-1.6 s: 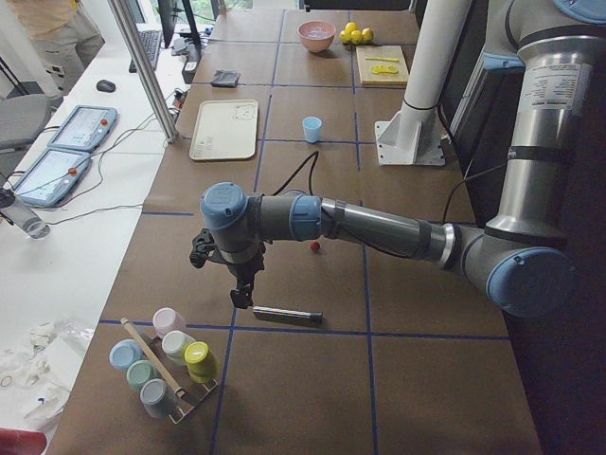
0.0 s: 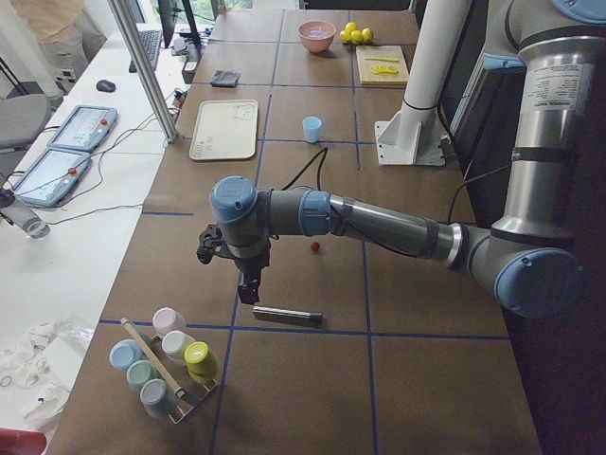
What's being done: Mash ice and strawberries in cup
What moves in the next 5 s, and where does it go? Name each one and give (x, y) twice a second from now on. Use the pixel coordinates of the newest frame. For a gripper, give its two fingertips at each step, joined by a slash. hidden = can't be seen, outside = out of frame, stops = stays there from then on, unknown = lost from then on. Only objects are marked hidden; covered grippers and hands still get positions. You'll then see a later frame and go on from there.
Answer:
robot's right gripper: (306, 11)/(307, 4) (311, 16)/(315, 9) (318, 26)/(323, 19) (321, 33)/(327, 25) (322, 36)/(327, 28) (321, 38)/(325, 31) (322, 38)/(325, 34) (321, 37)/(323, 35) (317, 27)/(318, 25) (305, 35)/(307, 34) (300, 61)/(303, 61)

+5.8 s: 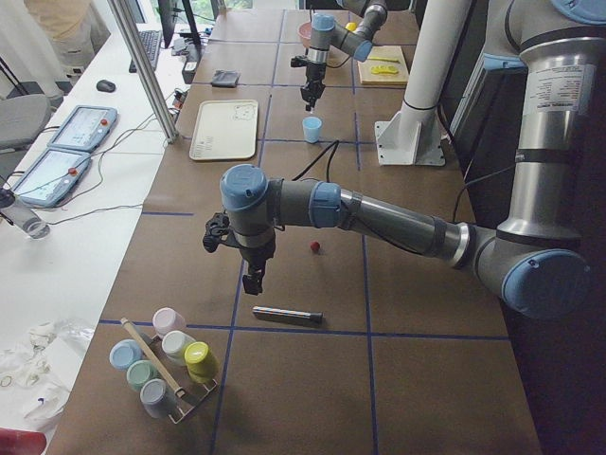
robot's right gripper: (307, 112)/(310, 111) (306, 120)/(309, 119) (302, 117)/(312, 114) (291, 75)/(304, 72) (301, 42)/(308, 36) (311, 26)/(315, 19) (316, 25)/(319, 19) (317, 27)/(320, 22) stops

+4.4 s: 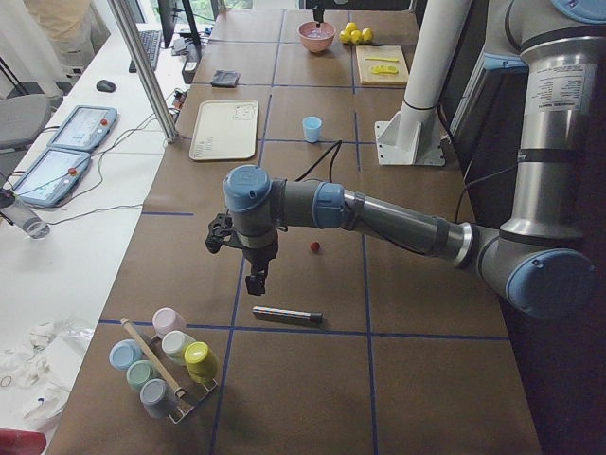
clear ice cube: hidden hidden hidden hidden hidden hidden hidden (314, 27) (313, 20) (311, 32) (308, 65)
robot's right gripper: (318, 29)/(321, 24) (317, 29)/(320, 25) (318, 30)/(320, 26) (318, 32)/(321, 27) (319, 32)/(321, 28) (319, 33)/(321, 29) (318, 32)/(319, 30) (314, 27)/(315, 25) (314, 18)/(315, 17) (306, 25)/(308, 25) (299, 58)/(302, 57)

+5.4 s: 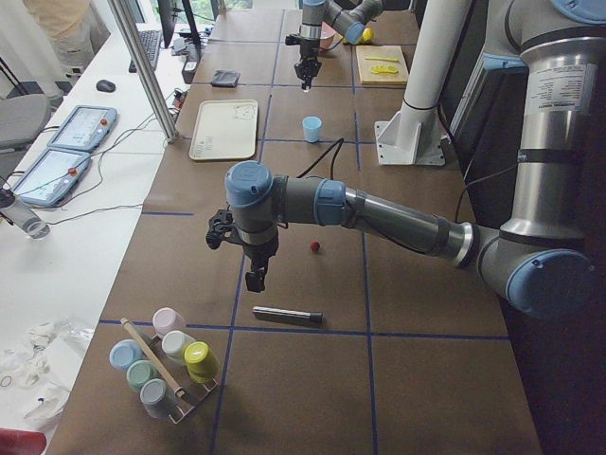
clear ice cube: (306, 90) (308, 103) (311, 116) hidden hidden hidden hidden hidden hidden hidden hidden
robot's right gripper: (304, 90)/(307, 89) (311, 112)/(314, 111) (310, 120)/(313, 119) (306, 118)/(316, 115) (296, 84)/(308, 80) (300, 48)/(310, 44) (303, 30)/(310, 25) (309, 29)/(311, 22) (310, 32)/(311, 26) (311, 35)/(311, 28) (312, 36)/(313, 30)

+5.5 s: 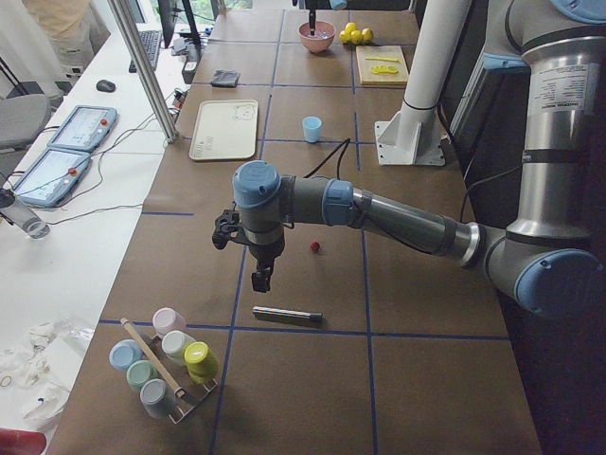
clear ice cube: hidden hidden hidden (313, 32) (310, 50) (308, 69) (309, 95) (311, 111) hidden hidden hidden
robot's left gripper: (266, 289)/(276, 257) (266, 288)/(276, 257) (266, 288)/(276, 257) (266, 286)/(276, 255) (269, 284)/(279, 252) (271, 285)/(281, 253) (271, 286)/(280, 254) (271, 288)/(280, 256) (271, 287)/(280, 255) (274, 280)/(281, 249) (285, 260)/(288, 233)
robot's right gripper: (313, 37)/(313, 32) (313, 37)/(313, 34) (313, 36)/(313, 35) (312, 29)/(313, 28) (307, 35)/(309, 34) (303, 62)/(305, 61) (307, 101)/(310, 100) (309, 114)/(311, 113) (307, 115)/(314, 113) (301, 98)/(312, 95) (293, 57)/(302, 53)

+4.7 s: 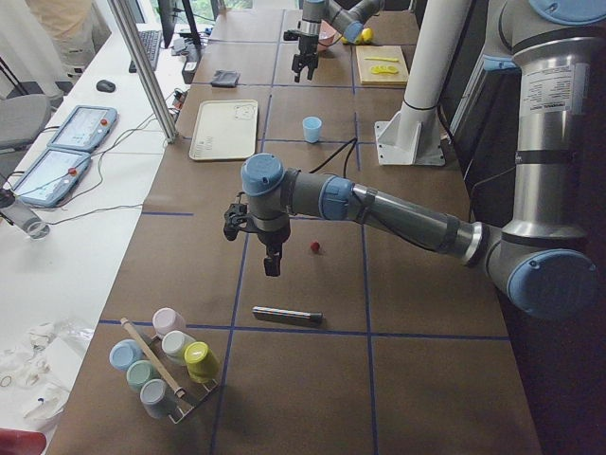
red strawberry: (315, 246) (315, 246) (315, 246) (315, 246) (315, 246) (315, 246) (315, 246) (315, 246) (317, 230) hidden hidden
robot's left gripper: (276, 273)/(282, 243) (292, 254)/(294, 228) (309, 254)/(310, 230) (314, 256)/(315, 234) (313, 257)/(313, 236) (313, 257)/(313, 238) (314, 257)/(314, 240) (314, 255)/(314, 241) (316, 241)/(316, 234) (314, 181)/(314, 174) (309, 123)/(308, 116)
robot's right gripper: (296, 83)/(308, 80) (294, 47)/(303, 43) (297, 38)/(304, 34) (298, 38)/(305, 34) (297, 38)/(304, 34) (297, 37)/(304, 34) (297, 37)/(304, 34) (297, 37)/(304, 34) (297, 36)/(304, 32) (297, 32)/(304, 29) (298, 29)/(305, 26)

